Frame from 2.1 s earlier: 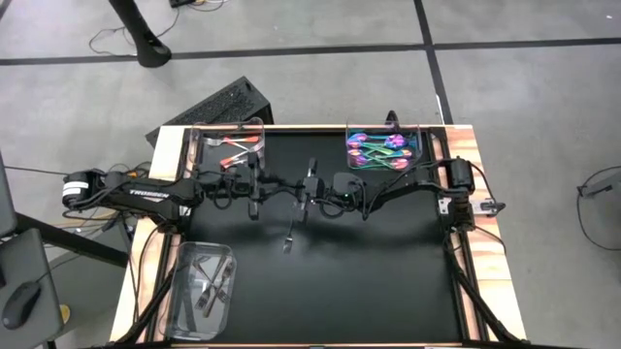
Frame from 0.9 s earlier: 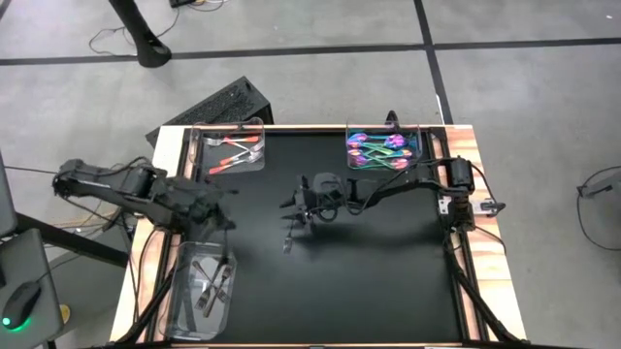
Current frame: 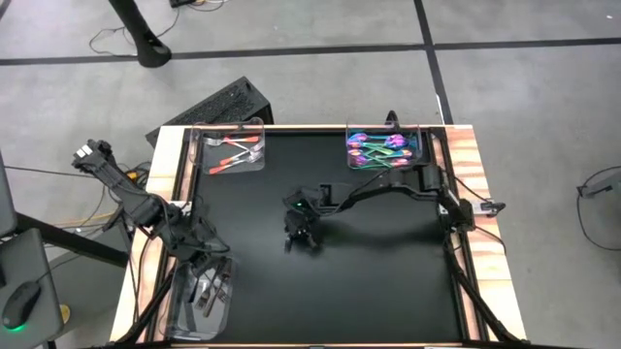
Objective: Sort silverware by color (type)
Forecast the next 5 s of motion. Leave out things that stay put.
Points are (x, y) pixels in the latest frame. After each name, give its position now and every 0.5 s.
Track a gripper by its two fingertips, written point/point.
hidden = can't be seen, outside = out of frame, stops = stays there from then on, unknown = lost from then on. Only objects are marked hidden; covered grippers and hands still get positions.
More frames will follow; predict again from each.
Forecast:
dark metal fork: (290, 235) (291, 233) (293, 232) (297, 233) (301, 235) (296, 230) (284, 201) (268, 184) (280, 166) (283, 173) (283, 177)
left gripper: (223, 262)/(219, 264) (224, 255)/(213, 258) (225, 249)/(210, 254) (231, 247)/(217, 254) (236, 245)/(223, 253) (244, 228)/(234, 238) (252, 214)/(245, 229) (254, 201)/(252, 222) (248, 191)/(248, 208) (262, 176)/(264, 189) (271, 169)/(274, 177)
right gripper: (287, 231)/(296, 238) (288, 232)/(295, 237) (290, 233)/(296, 236) (294, 234)/(299, 237) (298, 235)/(302, 238) (295, 228)/(299, 232) (283, 200)/(285, 203) (266, 182)/(267, 186) (276, 164)/(276, 167) (283, 172)/(282, 176) (286, 177)/(285, 182)

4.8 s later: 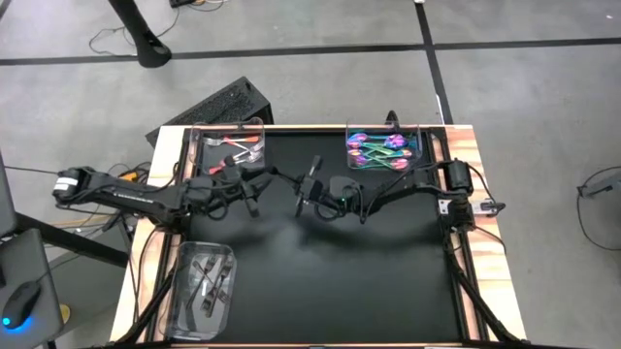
dark metal fork: (284, 176) (282, 177) (251, 192) (225, 245) (219, 273) (219, 280) (212, 307) stops
left gripper: (270, 169)/(273, 179) (273, 170)/(274, 174) (247, 182)/(245, 186) (227, 230)/(223, 232) (224, 259)/(220, 261) (227, 259)/(214, 265) (231, 229)/(218, 237) (250, 194)/(251, 205) (242, 162)/(244, 174) (233, 168)/(235, 179) (233, 169)/(235, 180)
right gripper: (286, 176)/(285, 180) (285, 178)/(284, 183) (282, 171)/(279, 179) (283, 164)/(280, 175) (283, 165)/(280, 175) (281, 174)/(278, 183) (294, 185)/(294, 192) (331, 184)/(332, 190) (366, 183)/(366, 186) (381, 171)/(381, 174) (382, 179)/(382, 182)

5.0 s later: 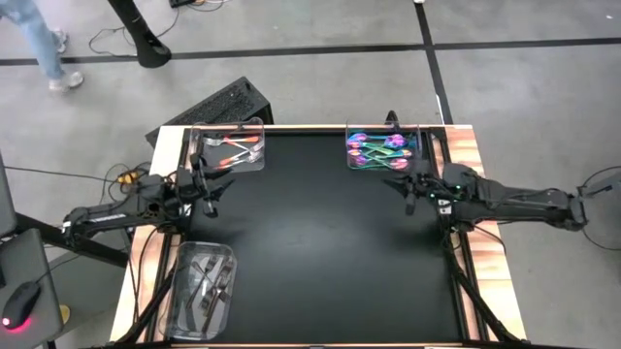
left gripper: (233, 169)/(235, 180) (234, 175)/(234, 178) (237, 177)/(237, 179) (237, 180)/(237, 182) (238, 183)/(238, 185) (243, 187)/(243, 189) stops
right gripper: (382, 179)/(382, 182) (391, 180)/(391, 182) (391, 189)/(391, 191) (389, 194)/(389, 196) (386, 198)/(386, 200) (387, 201)/(387, 204) (388, 200)/(388, 203) (388, 192)/(388, 194) stops

